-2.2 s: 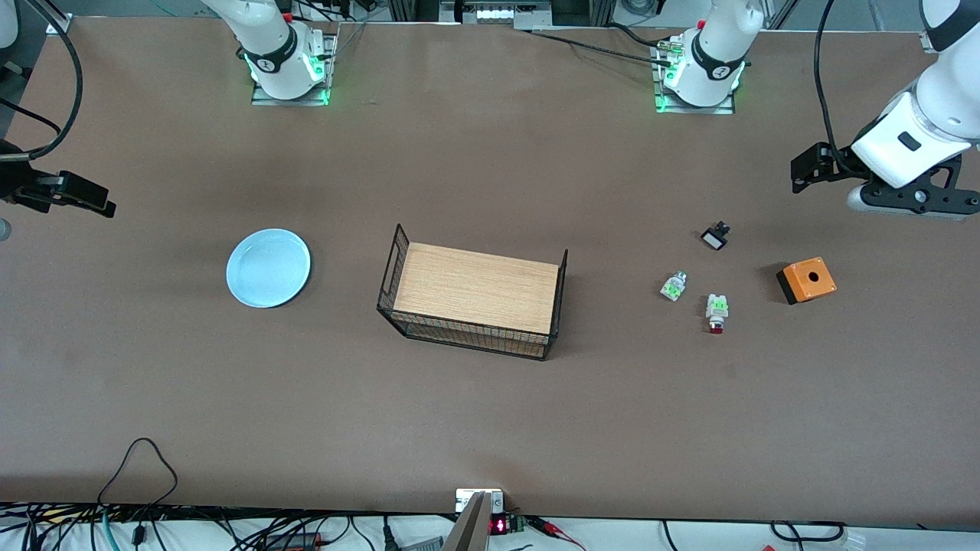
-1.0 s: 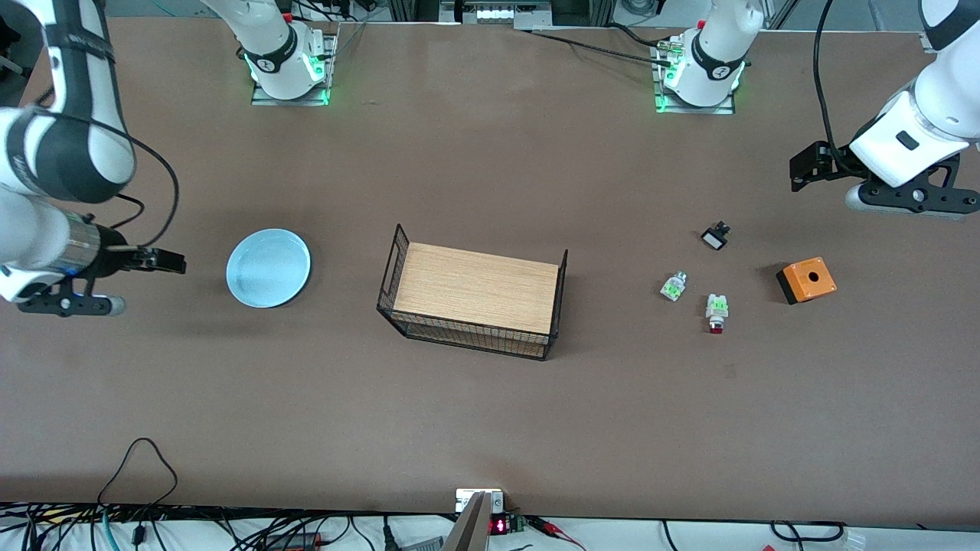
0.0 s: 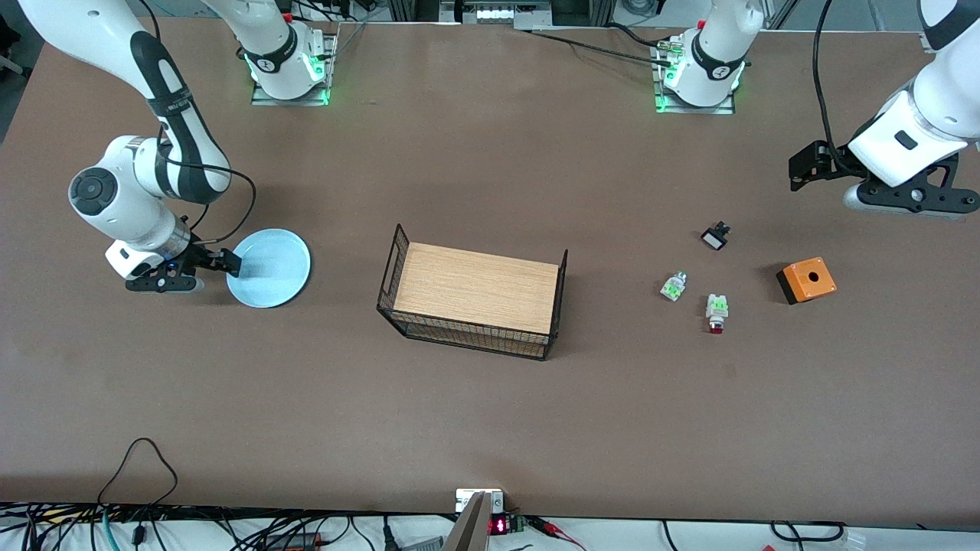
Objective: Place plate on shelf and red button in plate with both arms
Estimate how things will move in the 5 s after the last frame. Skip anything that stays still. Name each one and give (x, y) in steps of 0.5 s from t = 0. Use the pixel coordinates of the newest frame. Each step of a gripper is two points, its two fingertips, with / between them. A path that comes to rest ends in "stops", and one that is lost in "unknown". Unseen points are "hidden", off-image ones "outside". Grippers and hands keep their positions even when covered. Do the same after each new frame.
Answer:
light blue plate: (268, 268) (268, 268) (268, 268) (268, 268) (251, 246) (291, 231) (342, 218) (387, 221) (425, 241) (463, 262) (466, 276)
robot's right gripper: (194, 274)/(235, 273) (203, 277)/(243, 276) (220, 280)/(241, 280) (227, 271)/(232, 271) (206, 245)/(209, 245) (196, 211)/(200, 212) (277, 191)/(280, 192) (368, 177)/(370, 180) (420, 199)/(422, 202) (431, 225)/(433, 228) (432, 242)/(434, 245)

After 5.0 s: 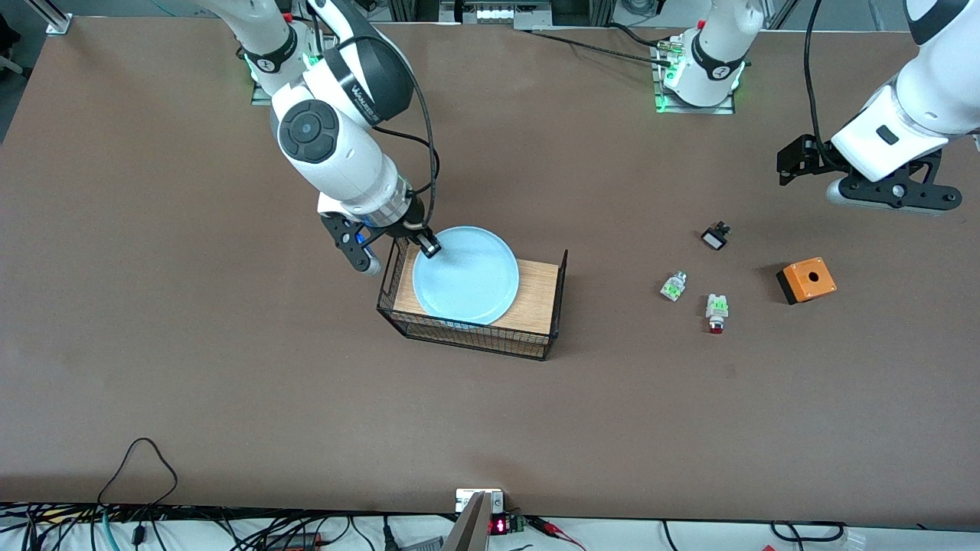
red button with white-green body: (717, 312) (717, 312) (717, 312) (717, 312) (717, 312) (717, 312) (717, 312) (717, 312) (717, 312) (721, 308) (732, 296)
robot's left gripper: (783, 180)/(845, 187) (784, 180)/(847, 187) (780, 190)/(841, 196) (748, 269)/(798, 276) (732, 292)/(778, 298) (725, 291)/(769, 298) (707, 304)/(748, 312) (705, 306)/(745, 314) (700, 317)/(736, 324) (702, 307)/(720, 311) (713, 301)/(732, 305)
robot's right gripper: (432, 242)/(434, 244) (421, 248)/(428, 257) (375, 216)/(405, 251) (237, 216)/(284, 240) (104, 246)/(159, 254) (56, 221)/(113, 227) (59, 202)/(115, 206) stops

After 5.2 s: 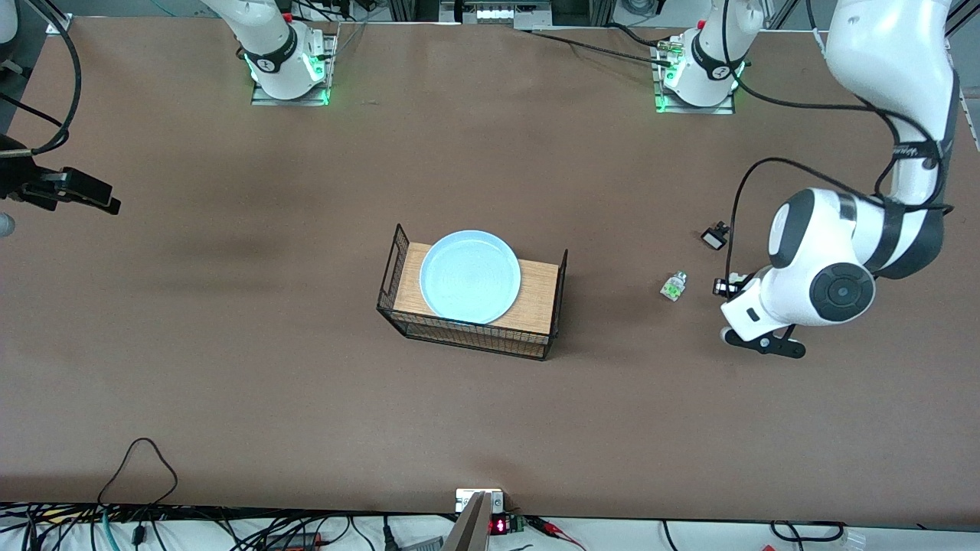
red button with white-green body: (737, 291) hidden (519, 263) (506, 273) (480, 273) stops
robot's left gripper: (724, 293)/(744, 297) (665, 254)/(688, 263) (541, 250)/(563, 260) (494, 268)/(514, 278) (481, 267)/(500, 277) (461, 265)/(483, 277) (474, 254)/(521, 273) (598, 248)/(659, 256) (695, 242)/(760, 240) (768, 207)/(838, 212) (835, 169)/(905, 173)
robot's right gripper: (58, 205)/(115, 208) (64, 206)/(121, 209) (69, 207)/(127, 209) (69, 207)/(127, 208) (68, 207)/(127, 208) (67, 206)/(125, 208) (66, 206)/(125, 208) (65, 206)/(123, 208) (68, 207)/(126, 209) (75, 207)/(134, 208) (77, 207)/(135, 208)

